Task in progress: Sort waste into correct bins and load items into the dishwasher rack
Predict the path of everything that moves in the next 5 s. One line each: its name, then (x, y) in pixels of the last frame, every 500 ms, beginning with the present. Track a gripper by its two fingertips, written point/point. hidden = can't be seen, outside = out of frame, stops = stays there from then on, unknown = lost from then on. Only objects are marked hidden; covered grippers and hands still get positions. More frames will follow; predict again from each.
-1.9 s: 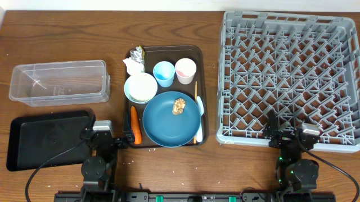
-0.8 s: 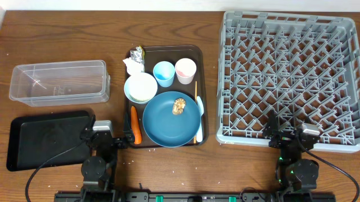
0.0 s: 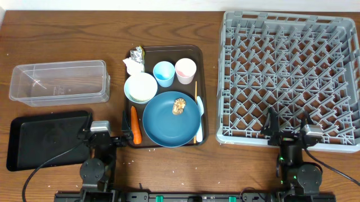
robot's left gripper: (93, 113)/(123, 111) (74, 103)/(110, 100) (92, 85)/(125, 85) (94, 86)/(126, 86) (94, 86)/(126, 86) (94, 86)/(126, 87) (94, 86)/(126, 87) (94, 86)/(126, 87) (95, 88)/(127, 88) (97, 96)/(128, 96) (100, 98)/(131, 99)
robot's right gripper: (270, 108)/(301, 110) (272, 86)/(306, 85) (257, 66)/(288, 66) (252, 69)/(282, 67) (234, 79)/(262, 76) (234, 79)/(262, 75) (234, 79)/(262, 76) (234, 79)/(262, 76) (234, 79)/(262, 76) (235, 84)/(264, 81) (228, 86)/(257, 81)

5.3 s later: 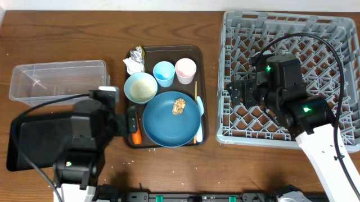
robot's left gripper: (106, 106)/(136, 109) (136, 109)/(163, 119) (147, 108)/(172, 116) (161, 105)/(185, 114) (161, 111)/(186, 120) (163, 103)/(188, 111) (165, 103)/(189, 111) (165, 104)/(188, 114) (166, 102)/(187, 112) (151, 83)/(176, 91) (136, 66)/(155, 67)
robot's right gripper: (229, 86)/(258, 82) (228, 84)/(257, 83) (224, 87)/(253, 83) (222, 79)/(251, 76) (234, 74)/(263, 76) (236, 75)/(263, 78) (235, 75)/(263, 78) (234, 76)/(263, 79) (232, 77)/(260, 78) (231, 76)/(255, 76) (230, 76)/(254, 77)

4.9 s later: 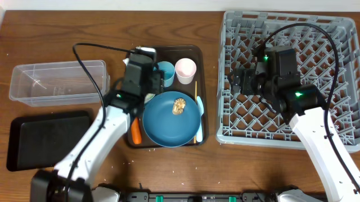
light blue cup: (164, 74) (164, 74) (164, 74) (164, 74) (164, 71) (163, 64) (163, 58) (172, 60) (187, 68) (192, 70) (203, 64)
robot's left gripper: (138, 69)/(158, 71) (135, 61)/(156, 62) (142, 63)/(158, 63) (151, 73)/(159, 74) (154, 70)/(155, 70) (136, 43)/(137, 43) (143, 44)/(144, 45) (162, 55)/(162, 55) (184, 64)/(184, 64) (186, 65)/(187, 65) (183, 59)/(184, 66)
robot's right gripper: (230, 76)/(254, 77) (228, 76)/(253, 78) (227, 76)/(253, 78) (227, 76)/(253, 78) (227, 76)/(253, 78) (225, 73)/(252, 74) (208, 74)/(228, 63) (200, 84)/(207, 58) (194, 91)/(198, 60) (192, 84)/(195, 67) (197, 79)/(200, 63)

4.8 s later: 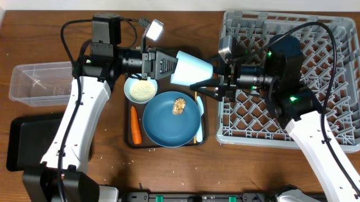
light blue cup: (192, 70) (220, 55) (291, 75) (327, 100) (321, 111) (316, 111) stops
pink cup: hidden (186, 71) (186, 71) (186, 71) (186, 71) (186, 71) (186, 71) (186, 71) (186, 72) (185, 67) (182, 54)
robot's left gripper: (186, 63)/(187, 66) (162, 49)/(167, 54) (155, 47)/(161, 51) (155, 47)/(161, 52) (154, 48)/(161, 52) (154, 48)/(161, 52) (162, 73)/(184, 79) (159, 61)/(176, 66) (171, 67)/(183, 70) (178, 71)/(178, 71) (156, 35)/(157, 35)
robot's right gripper: (192, 84)/(195, 67) (223, 67)/(230, 55) (299, 82)/(313, 88) (325, 102)/(340, 112) (315, 111)/(329, 121) (311, 99)/(333, 117) (290, 63)/(311, 72) (278, 70)/(303, 77) (280, 72)/(305, 79) (280, 72)/(305, 79) (259, 71)/(279, 73)

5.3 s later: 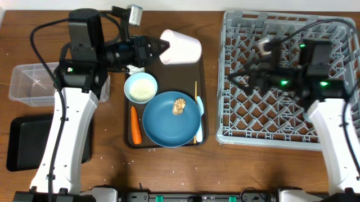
pink cup: (180, 48) (192, 60) (197, 65) (214, 60) (247, 45) (281, 31) (305, 42) (322, 71) (318, 80) (315, 83) (313, 83)
robot's left gripper: (170, 45)/(171, 45) (181, 57)/(181, 57) (190, 61)/(190, 61) (188, 60)/(192, 62) (140, 49)/(150, 46) (136, 49)/(147, 46) stops
robot's right gripper: (225, 78)/(236, 67) (208, 83)/(211, 60) (206, 86)/(205, 63) (205, 82)/(204, 66) (254, 53)/(256, 44) (290, 41)/(294, 36) (295, 50)/(302, 56) (317, 74)/(330, 83) (319, 83)/(330, 92) (309, 77)/(328, 98) (327, 47)/(347, 68)

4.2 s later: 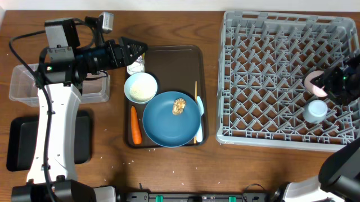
pink cup: (317, 83) (314, 83) (311, 83) stops
robot's left gripper: (136, 49)/(147, 46) (136, 49)/(147, 46) (130, 62)/(142, 57) (103, 94)/(123, 87) (115, 98)/(131, 92) (123, 105)/(140, 101) (135, 105)/(153, 105) (145, 103)/(162, 104) (157, 110)/(173, 112) (158, 107)/(175, 111) (134, 114)/(151, 114)
robot's right gripper: (314, 82)/(325, 92) (317, 72)/(336, 94) (313, 37)/(332, 56) (232, 45)/(260, 42) (226, 53)/(255, 51) (216, 74)/(242, 70) (201, 82)/(225, 73) (204, 80)/(229, 73) (212, 75)/(240, 71) stops

